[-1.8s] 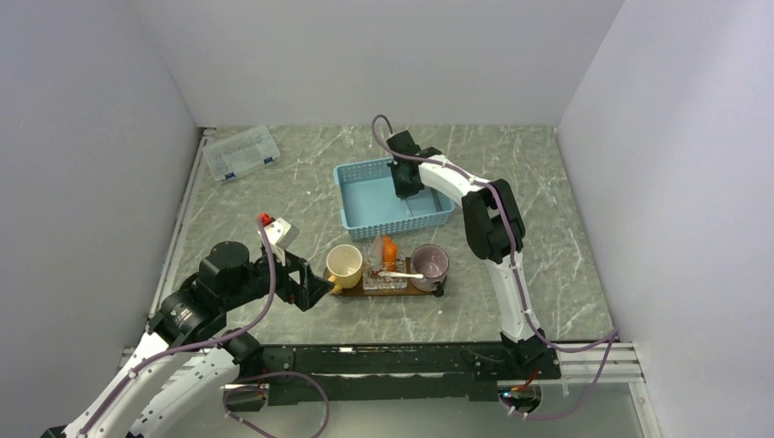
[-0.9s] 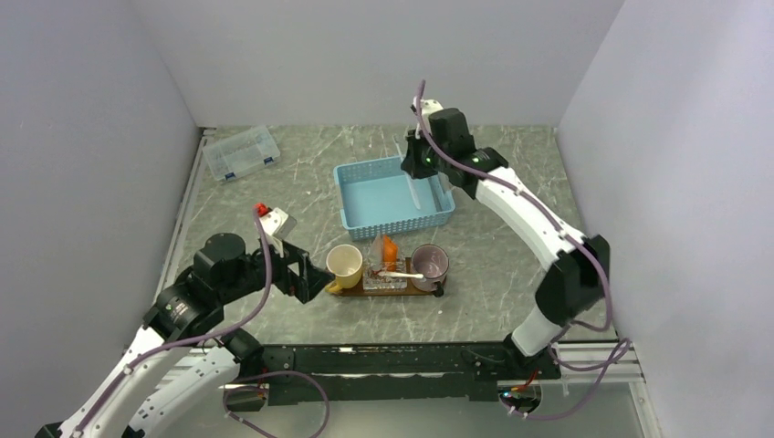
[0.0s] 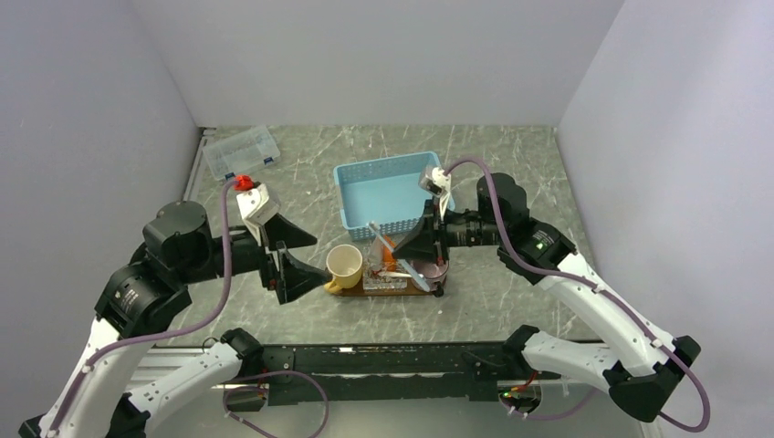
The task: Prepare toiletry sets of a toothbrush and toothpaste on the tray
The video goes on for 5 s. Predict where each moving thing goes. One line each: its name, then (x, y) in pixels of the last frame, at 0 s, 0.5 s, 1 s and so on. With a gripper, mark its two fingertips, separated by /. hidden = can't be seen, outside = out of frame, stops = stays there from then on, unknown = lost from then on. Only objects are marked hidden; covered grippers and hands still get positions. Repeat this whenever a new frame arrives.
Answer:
light blue toothbrush: (399, 255) (389, 298) (374, 302) (370, 300) (370, 301) (371, 300) (366, 286) (349, 263) (347, 262) (350, 258) (357, 263)
robot's left gripper: (317, 240)/(332, 274) (334, 265)/(339, 298) (341, 271)/(343, 300) (341, 279)/(342, 293) (342, 286)/(342, 288) (344, 284)/(344, 286) (342, 272)/(343, 274) (326, 254)/(328, 256) (329, 254)/(331, 255) (334, 248)/(336, 249) (342, 255)/(344, 257)
robot's right gripper: (393, 252)/(393, 252) (384, 298)/(383, 297) (365, 300)/(365, 299) (362, 297)/(362, 297) (363, 299)/(363, 299) (365, 306)/(363, 294) (386, 284)/(392, 264) (398, 277)/(406, 257) (399, 278)/(409, 259) (401, 282)/(410, 263) (401, 284)/(410, 265)

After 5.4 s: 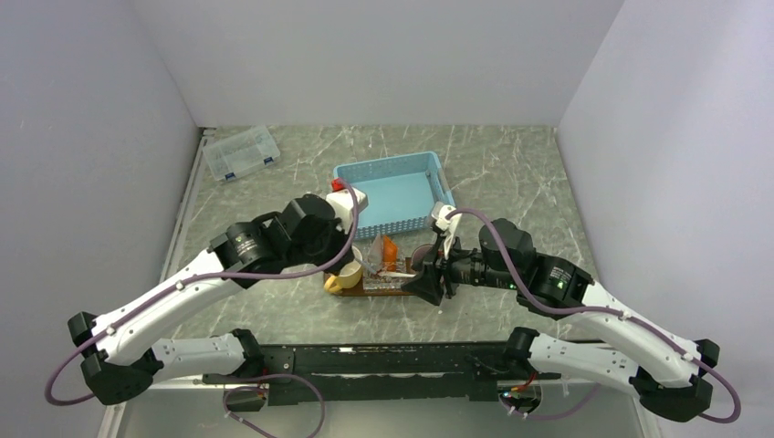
robot's left gripper: (350, 255)/(352, 257) (358, 263)/(360, 264) (362, 265)/(364, 267) (363, 264)/(366, 266) (364, 266)/(367, 268) (364, 266)/(367, 269) (361, 266)/(367, 270) (351, 262)/(368, 272) (335, 246)/(367, 265) (315, 230)/(352, 249) (273, 219)/(313, 230)
robot's right gripper: (402, 286)/(411, 268) (402, 289)/(411, 271) (403, 290)/(412, 272) (403, 291)/(412, 273) (403, 292)/(412, 274) (402, 291)/(411, 273) (401, 292)/(410, 274) (401, 291)/(411, 272) (404, 275)/(419, 256) (416, 246)/(445, 229) (442, 215)/(480, 208)

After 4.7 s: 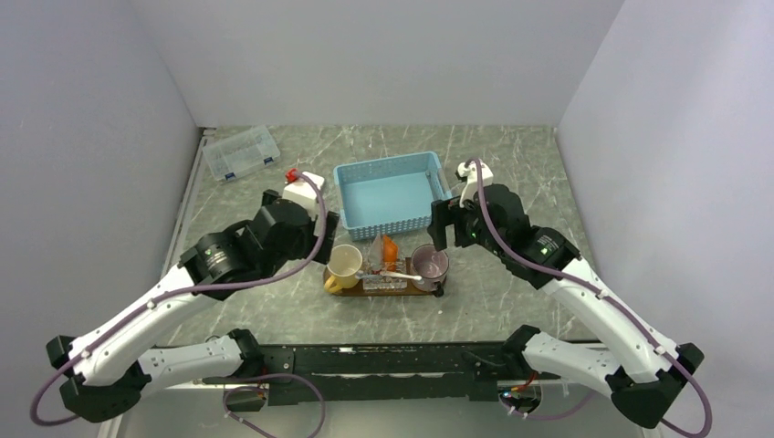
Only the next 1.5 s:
robot's left gripper: (291, 222)/(331, 236) (260, 218)/(301, 225) (246, 221)/(286, 223) (247, 220)/(286, 221)
robot's right gripper: (429, 228)/(464, 216) (454, 212)/(492, 210) (468, 217)/(503, 222) (473, 214)/(509, 222)

